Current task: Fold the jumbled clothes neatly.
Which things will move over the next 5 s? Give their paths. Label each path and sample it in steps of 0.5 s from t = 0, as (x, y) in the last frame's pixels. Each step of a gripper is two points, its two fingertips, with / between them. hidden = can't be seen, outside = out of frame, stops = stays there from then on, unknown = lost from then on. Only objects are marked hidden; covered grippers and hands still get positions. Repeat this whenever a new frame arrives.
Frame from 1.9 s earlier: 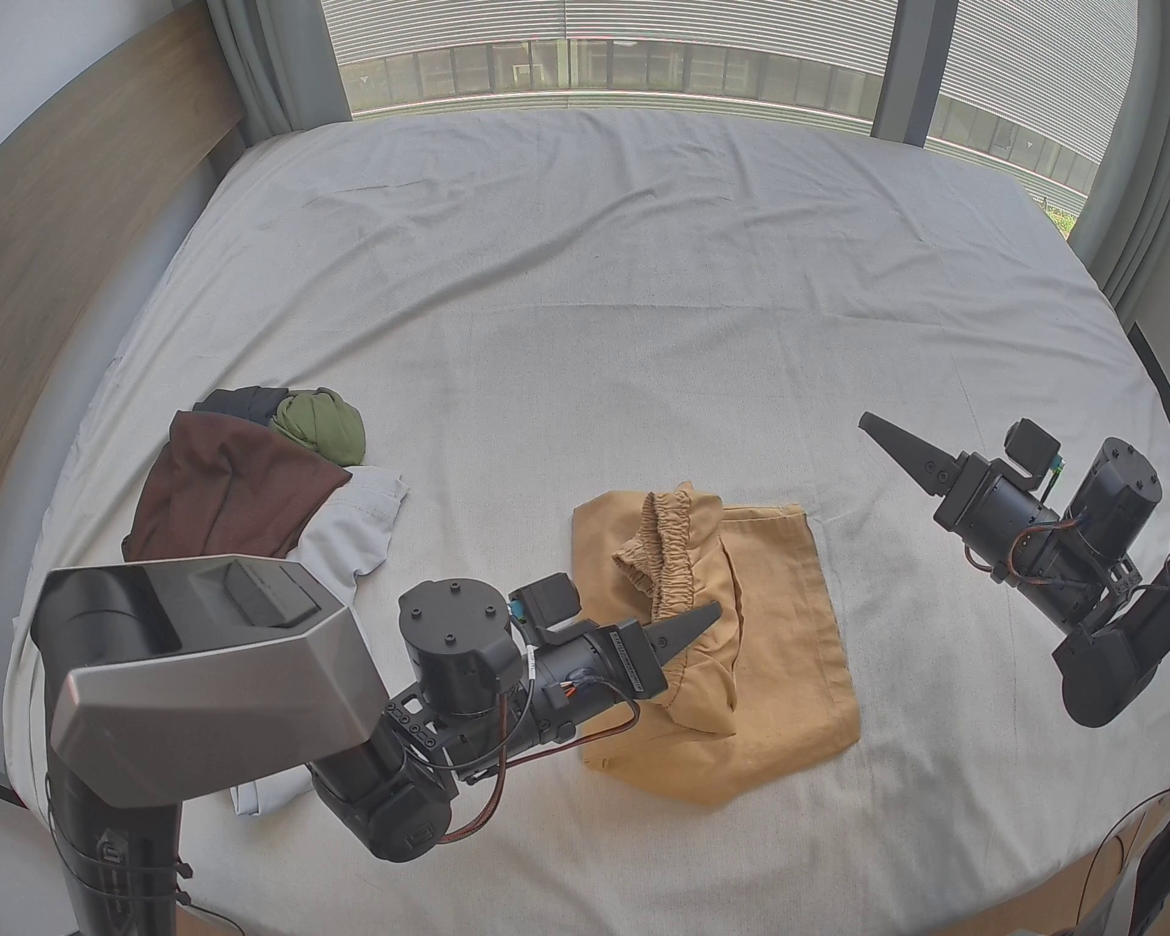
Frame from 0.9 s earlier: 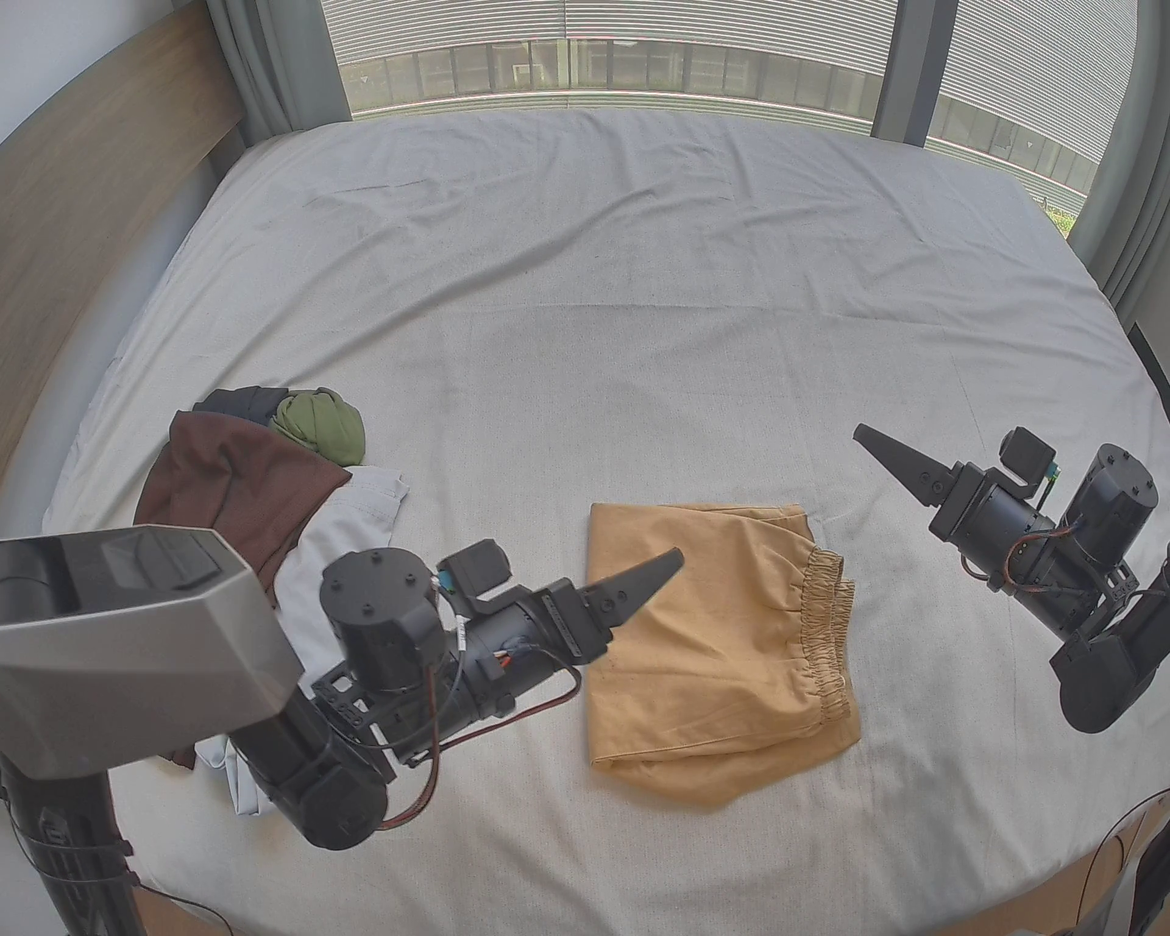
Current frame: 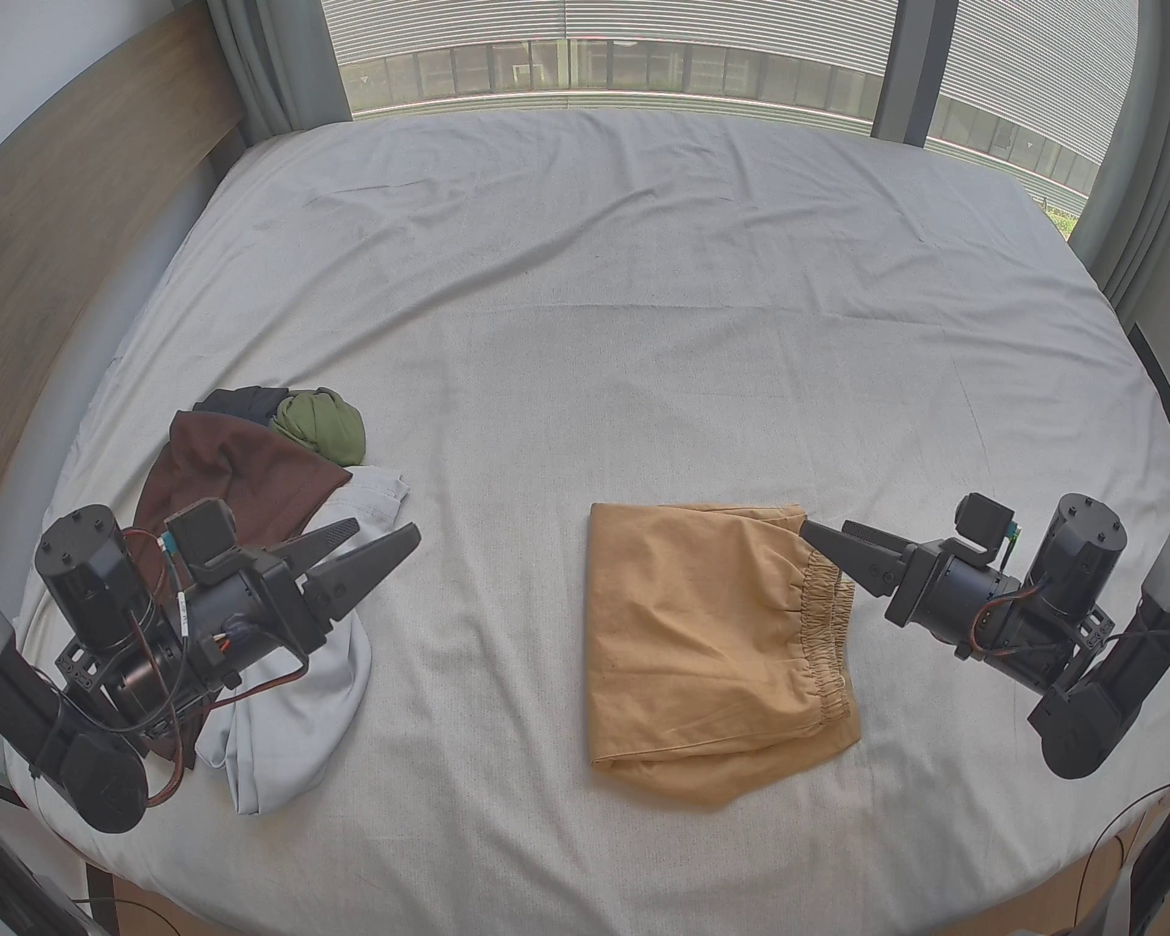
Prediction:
tan shorts: (715, 647) (715, 647) (715, 647) (715, 647) (715, 647) (715, 647) (715, 647) (715, 647) (713, 645) (710, 642) (702, 612)
robot's left gripper: (355, 522)/(413, 532) (321, 565)/(394, 626) (331, 604)/(400, 667) (340, 618)/(410, 684) (341, 622)/(410, 687) stops
robot's right gripper: (809, 521)/(850, 520) (798, 612)/(849, 594) (819, 663)/(874, 642) (819, 681)/(873, 664) (811, 702)/(866, 686) (794, 711)/(849, 695) (766, 713)/(819, 701) (776, 720)/(801, 714) (783, 718)/(790, 716) (776, 707)/(783, 705) (768, 628)/(773, 627)

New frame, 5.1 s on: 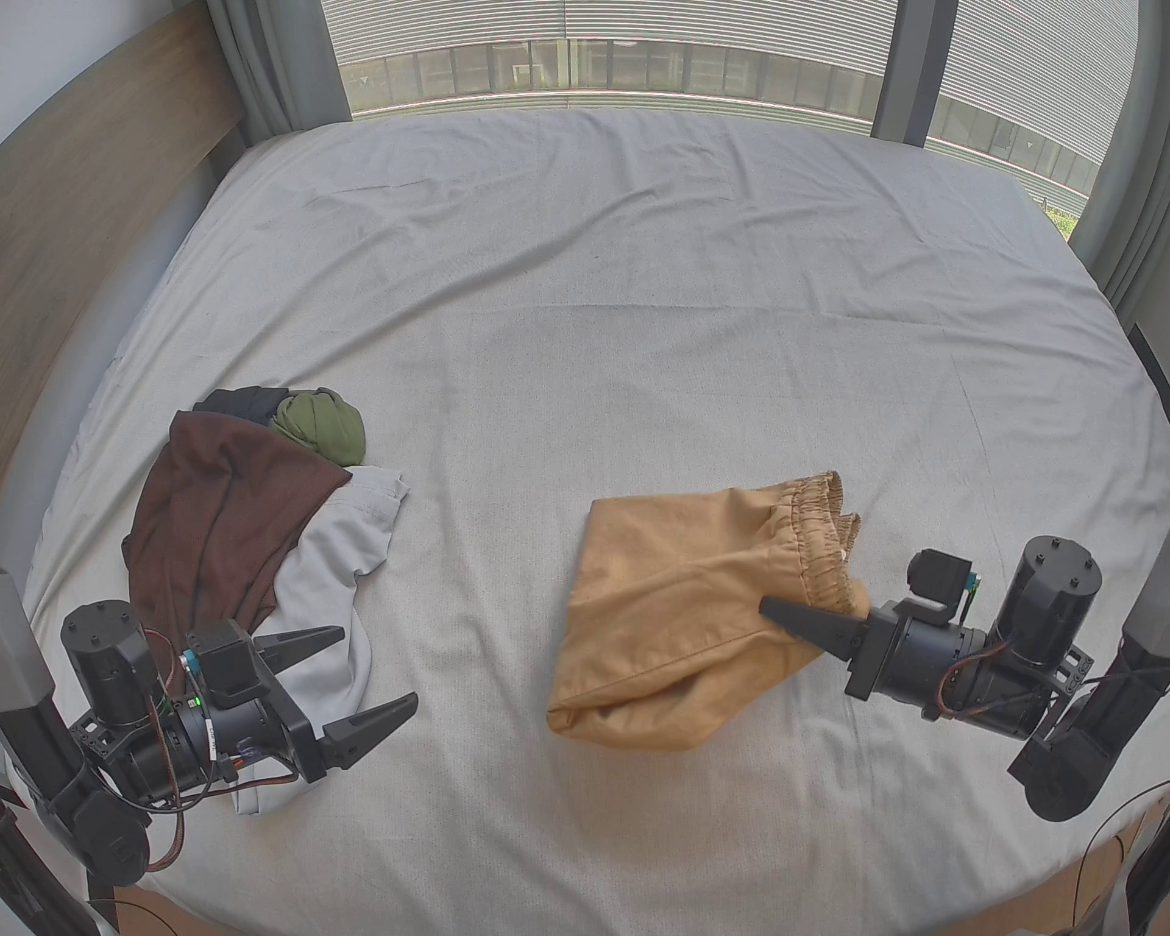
tan shorts: (700, 605) (686, 539) (680, 419) (659, 363) (638, 308) (629, 314) (622, 419) (629, 440) (631, 448) stops
robot's right gripper: (767, 602)/(772, 601) (748, 491)/(753, 492) (734, 355)/(739, 359) (715, 288)/(720, 293) (678, 251)/(683, 256) (658, 245)/(663, 250) (665, 431)/(671, 433) (680, 490)/(685, 492) (681, 480)/(727, 496) (721, 368)/(765, 392) (664, 432)/(711, 448)

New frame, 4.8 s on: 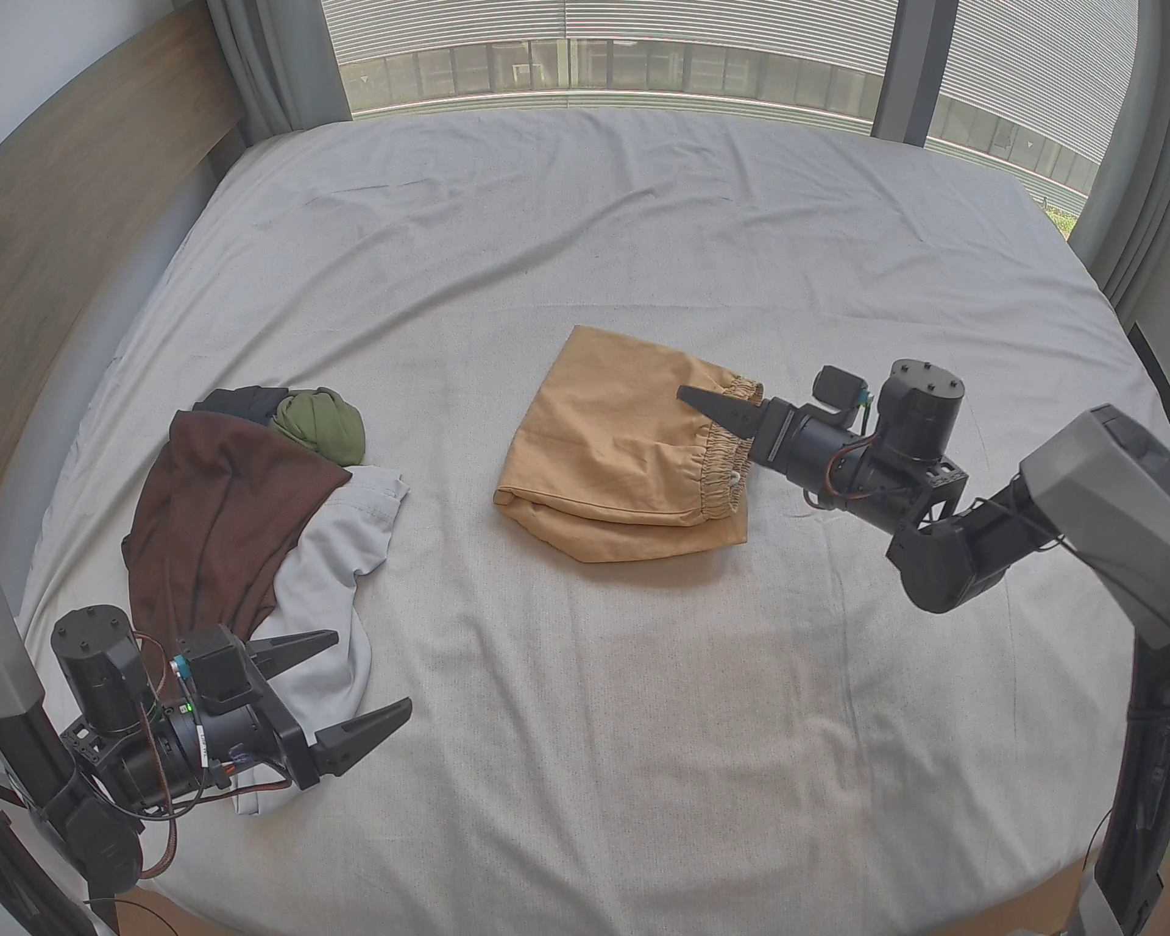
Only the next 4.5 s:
robot's left gripper: (336, 636)/(406, 703) (336, 639)/(405, 706) (333, 627)/(402, 697) (277, 571)/(341, 656) (185, 671)/(229, 776) (80, 757)/(127, 853) (75, 777)/(156, 850) (53, 781)/(136, 831) stops
robot's right gripper: (684, 385)/(730, 407) (656, 473)/(706, 484) (674, 435)/(727, 449) (878, 374)/(914, 383) outside/(1153, 480) outside (1129, 743)/outside (1131, 748)/outside (1120, 764)/outside (1128, 755)/outside

